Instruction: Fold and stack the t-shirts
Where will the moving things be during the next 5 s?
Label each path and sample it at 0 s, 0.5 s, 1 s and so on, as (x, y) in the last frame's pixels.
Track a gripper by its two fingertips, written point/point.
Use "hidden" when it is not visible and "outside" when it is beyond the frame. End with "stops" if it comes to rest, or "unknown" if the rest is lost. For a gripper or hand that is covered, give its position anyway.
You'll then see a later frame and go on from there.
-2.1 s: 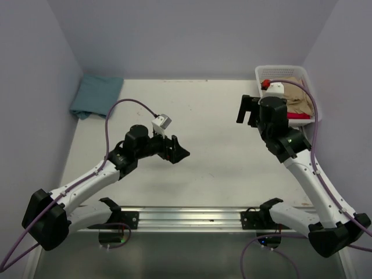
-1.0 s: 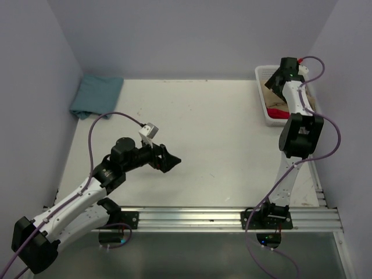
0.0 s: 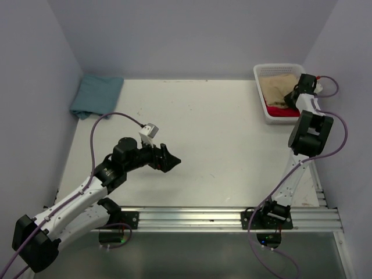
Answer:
tan t-shirt: (284, 92) (280, 80) (248, 76) (228, 96) (211, 126) (192, 135) (191, 152) (191, 160) stops
robot's left gripper: (166, 153)/(180, 160) (168, 152)/(181, 159) (167, 151)/(180, 158) (156, 144)/(171, 151) (146, 142)/(163, 147) (138, 141)/(156, 143) (134, 140)/(152, 141) (147, 144)/(166, 144) (147, 146)/(165, 145) (160, 148)/(175, 148) (170, 149)/(170, 149)
robot's right gripper: (286, 102)/(286, 102) (279, 78)/(279, 78) (263, 63)/(263, 63) (230, 83)/(230, 83) (215, 113)/(215, 113) (197, 121)/(197, 121) (199, 136)/(214, 127) (204, 135)/(211, 133) (208, 153)/(210, 152) (209, 155)/(209, 155) (210, 157)/(210, 157)

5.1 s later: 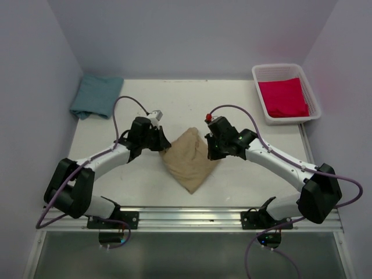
tan t-shirt: (191, 160) (174, 145) (179, 151) (185, 163) (185, 166) (189, 169) (198, 167) (205, 166) (205, 166) (206, 165) (202, 154)
robot's left gripper: (170, 145)/(170, 145) (168, 118)/(168, 118) (173, 125)/(180, 126) (169, 130)/(180, 132) (137, 133)/(153, 129) (142, 143)/(158, 140) (168, 162)/(180, 161) (180, 165)/(190, 165) (182, 169)/(190, 169) (186, 169)/(186, 169) (182, 139)/(182, 139)
robot's right gripper: (208, 157)/(208, 157) (198, 151)/(200, 151) (191, 133)/(199, 132) (188, 130)/(199, 128) (180, 156)/(184, 155) (195, 153)/(195, 153) (219, 144)/(219, 144) (225, 146)/(225, 146) (225, 147)/(225, 147) (226, 148)/(226, 148) (228, 149)/(228, 149)

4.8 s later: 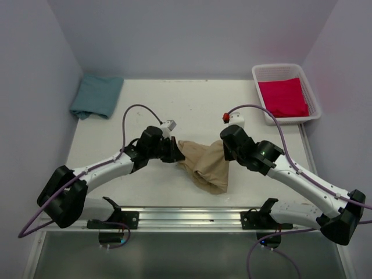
tan t-shirt: (206, 165) (192, 129) (169, 135) (167, 145) (167, 149) (167, 150) (168, 150) (167, 149) (168, 150) (155, 154) (144, 161)
robot's left gripper: (184, 157)/(184, 157) (153, 91)/(153, 91) (143, 85)/(143, 85) (143, 79)/(146, 79) (139, 85)/(142, 85) (163, 126)/(174, 129) (178, 155)/(188, 160) (177, 156)/(177, 156) (164, 124)/(164, 124) (120, 143)/(120, 143) (103, 153)/(120, 136)
robot's right gripper: (227, 149)/(227, 149) (230, 149)/(230, 149) (232, 151)/(255, 149) (201, 140)/(207, 139) (183, 154)/(185, 153) (188, 149)/(202, 146) (229, 130)/(247, 130) (238, 134)/(250, 135) (236, 137)/(248, 137) (234, 136)/(244, 136) (230, 139)/(241, 139)

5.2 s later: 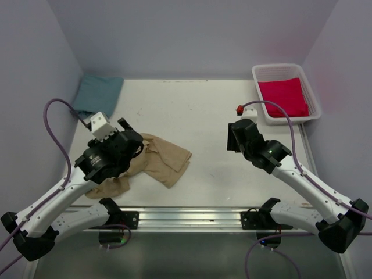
robot's left gripper: (111, 144)/(130, 131) (140, 141)/(159, 149) (137, 140)/(154, 150) (118, 142)/(140, 147) (113, 170)/(134, 172) (112, 177)/(133, 177) (110, 163)/(130, 164) (113, 169)/(131, 170) (118, 172)/(127, 172) (119, 172)/(123, 173) (121, 171)/(121, 171)
robot's right gripper: (230, 140)/(240, 139) (223, 143)/(233, 142) (226, 142)/(236, 141) (224, 141)/(234, 141) (218, 148)/(226, 147) (214, 153)/(222, 152) (215, 154)/(222, 153) (215, 155)/(222, 154) stops

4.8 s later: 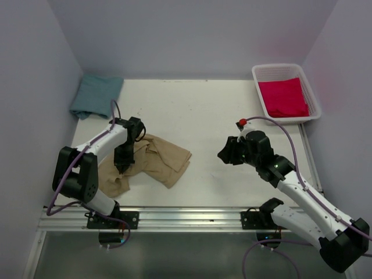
tan t-shirt: (140, 164) (140, 163) (142, 163) (142, 163) (142, 163) (142, 163) (142, 162) (142, 163) (142, 163) (146, 162) (150, 162)
robot's left gripper: (121, 173)/(121, 173) (124, 152)/(124, 152) (129, 150)/(129, 150) (132, 148)/(132, 148) (134, 147)/(134, 147) (134, 147)/(134, 147) (134, 148)/(134, 148) (134, 150)/(134, 150) (135, 151)/(135, 151) (135, 152)/(135, 152) (132, 145)/(132, 145)
robot's right gripper: (218, 154)/(224, 154) (201, 168)/(209, 167) (173, 157)/(179, 154) (177, 163)/(183, 159) (174, 171)/(179, 167) (178, 169)/(179, 168) (180, 161)/(181, 161) (182, 167)/(183, 165) (180, 166)/(182, 164) (181, 162)/(181, 162) (190, 147)/(190, 147)

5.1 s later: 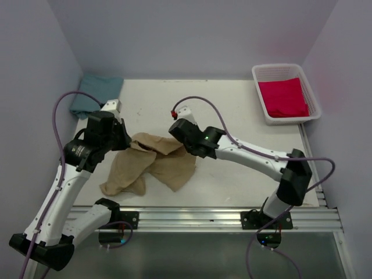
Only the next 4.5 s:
tan t-shirt: (151, 162) (173, 144) (178, 127) (175, 124) (175, 116) (201, 88) (198, 124) (186, 112) (179, 94) (185, 115)
robot's left gripper: (130, 139)/(130, 139) (115, 111)/(115, 111) (100, 85)/(100, 85) (81, 60)/(81, 60) (113, 35)/(113, 35) (144, 46)/(144, 46) (80, 40)/(80, 40) (128, 34)/(128, 34) (92, 27)/(92, 27) (86, 13)/(86, 13)
robot's right gripper: (193, 140)/(193, 140) (244, 112)/(244, 112) (277, 101)/(277, 101) (290, 74)/(290, 74) (254, 56)/(254, 56) (263, 56)/(263, 56) (308, 42)/(308, 42) (262, 42)/(262, 42) (304, 42)/(304, 42) (298, 28)/(298, 28)

